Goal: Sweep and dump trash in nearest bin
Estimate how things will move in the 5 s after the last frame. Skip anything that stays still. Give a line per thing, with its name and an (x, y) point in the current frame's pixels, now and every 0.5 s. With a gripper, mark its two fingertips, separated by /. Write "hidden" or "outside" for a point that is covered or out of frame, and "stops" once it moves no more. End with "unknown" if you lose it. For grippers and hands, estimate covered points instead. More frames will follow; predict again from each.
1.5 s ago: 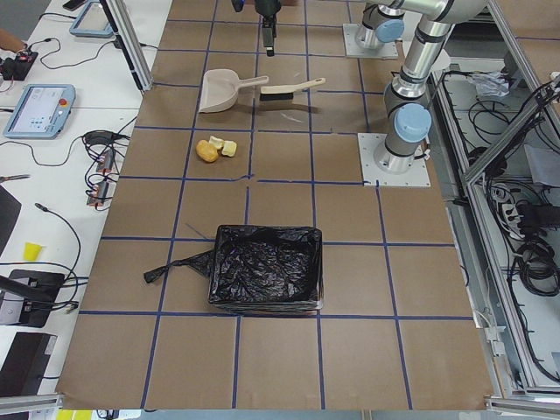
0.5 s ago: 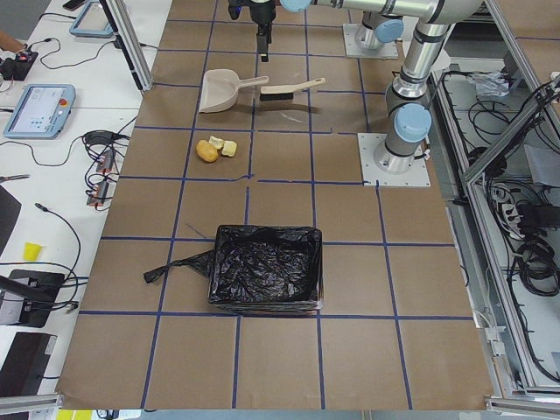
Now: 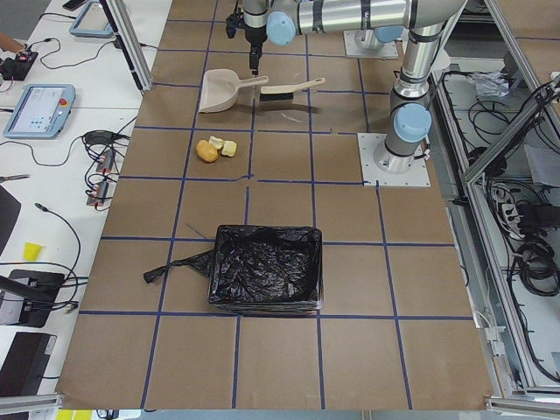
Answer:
beige dustpan: (224, 90) (224, 90) (224, 90) (224, 90) (224, 90) (223, 88) (219, 81) (210, 76) (208, 86) (208, 101) (213, 126)
robot's left gripper: (256, 75)/(259, 59) (253, 80)/(257, 63) (253, 84)/(257, 69) (255, 90)/(258, 76) (256, 91)/(258, 78) (256, 90)/(258, 84) (253, 84)/(254, 79) (244, 82)/(245, 76) (237, 93)/(240, 88) (239, 115)/(245, 110) (238, 148)/(247, 144)

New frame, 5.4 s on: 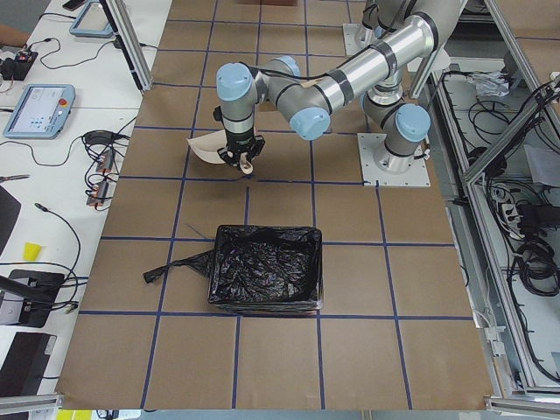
beige dustpan: (218, 147) (220, 157) (221, 166) (222, 173) stops
beige brush with black bristles: hidden hidden hidden (286, 90) (286, 90) (286, 90) (286, 90) (286, 90) (283, 89) (276, 86) (268, 83)
robot's left gripper: (239, 177)/(249, 174) (232, 211)/(242, 208) (223, 206)/(233, 204) (219, 206)/(229, 205) (218, 207)/(227, 207) (217, 203)/(227, 203) stops
robot's right gripper: outside outside outside (280, 14)/(279, 2) (307, 55)/(302, 43) (319, 73)/(315, 60) (324, 80)/(319, 66) (323, 89)/(317, 76) (318, 91)/(312, 81) (315, 88)/(313, 84) (300, 81)/(299, 77)

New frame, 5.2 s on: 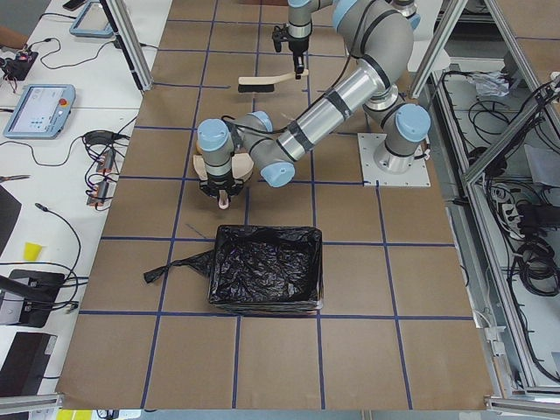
beige brush with black bristles: (266, 82) (249, 95) (232, 107) (215, 120) hidden hidden hidden hidden hidden (228, 129) (230, 119)
robot's right gripper: (293, 80)/(293, 75) (267, 93)/(268, 88) (251, 110)/(252, 105) (247, 118)/(246, 114) (253, 128)/(252, 124) (266, 143)/(265, 139) (271, 141)/(270, 137) (268, 121)/(266, 116) (265, 129)/(263, 124) (262, 126)/(261, 122) (263, 116)/(262, 111)

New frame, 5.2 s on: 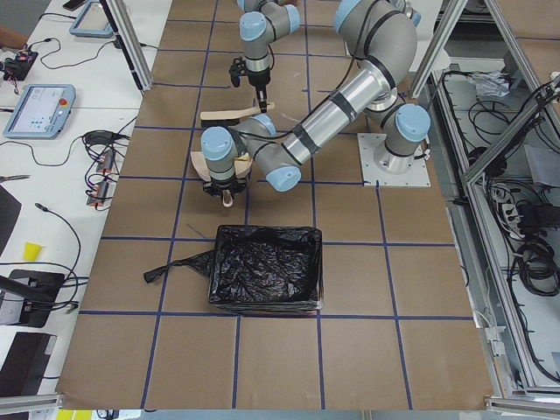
beige dustpan: (221, 166) (218, 157) (214, 150) (210, 146) (209, 152) (220, 176) (245, 208) (266, 235) (278, 252) (287, 265) (291, 273)
beige brush with black bristles: (230, 115) (240, 94) (253, 80) (271, 78) (282, 79) (283, 83) stops
orange-brown bread roll: hidden hidden (215, 154) (213, 155) (214, 165) (226, 189) (252, 220) (273, 247) (286, 263) (296, 274) (298, 280)
pale bread piece with crust: hidden hidden (205, 131) (199, 132) (197, 141) (206, 166) (228, 200) (247, 229) (261, 245) (271, 257) (275, 266)
pale yellow chunk: (242, 154) (237, 142) (234, 137) (232, 144) (233, 155) (244, 176) (268, 205) (287, 230) (299, 245) (308, 255) (310, 262)
robot's left gripper: (223, 198)/(232, 197) (223, 195)/(232, 193) (225, 191)/(234, 188) (230, 192)/(239, 188) (238, 199)/(246, 194) (256, 225)/(265, 218) (295, 257)/(302, 249) (323, 281)/(329, 271) (341, 293)/(346, 283) (350, 302)/(355, 291) (351, 305)/(356, 294)
robot's right gripper: (263, 113)/(263, 108) (270, 94)/(270, 89) (287, 69)/(287, 65) (304, 70)/(304, 66) (309, 75)/(309, 71) (311, 79)/(310, 75) (311, 82)/(309, 74) (302, 78)/(300, 66) (283, 54)/(281, 43) (269, 12)/(267, 2) outside

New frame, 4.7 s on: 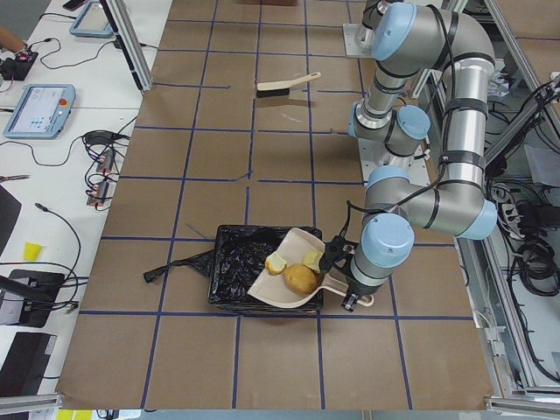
beige dustpan: (291, 271) (291, 276) (290, 280) (290, 280) (292, 276) (293, 273) (289, 270) (285, 263) (271, 238) (243, 191) (215, 144)
orange-brown bread roll: (300, 279) (297, 280) (293, 281) (291, 279) (291, 274) (291, 269) (278, 257) hidden hidden hidden (276, 261)
pale bread piece with crust: (276, 263) (273, 268) (271, 272) (271, 272) (272, 268) (274, 264) (254, 270) hidden hidden hidden (250, 272)
pale yellow chunk: (312, 261) (308, 263) (304, 265) (293, 263) (275, 259) (257, 254) (253, 253) stops
robot's left gripper: (349, 302)/(355, 291) (349, 306)/(355, 295) (341, 300)/(347, 289) (334, 291)/(340, 281) (338, 287)/(344, 276) (340, 283)/(346, 273) (338, 279)/(344, 270) (327, 271)/(334, 262) (326, 251)/(334, 243) (287, 211)/(296, 204) (251, 159)/(259, 154)

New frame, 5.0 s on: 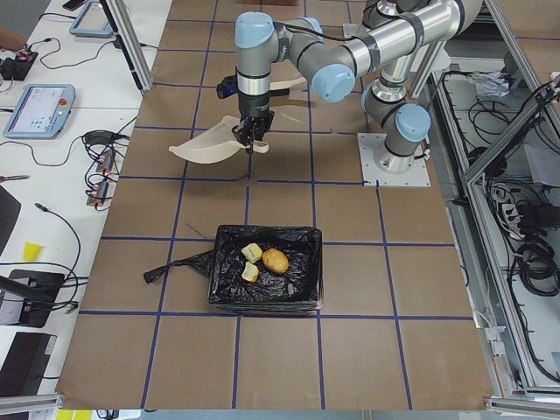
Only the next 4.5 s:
beige dustpan: (214, 143) (212, 125) (209, 108) (208, 91) (214, 87) (217, 84) stops
robot's left gripper: (251, 157)/(259, 152) (250, 131)/(255, 125) (243, 110)/(246, 105) (246, 93)/(247, 87) (252, 88)/(253, 83) (250, 83)/(251, 78) (248, 82)/(250, 73) (243, 81)/(246, 66) (250, 78)/(252, 61) (268, 54)/(270, 38)

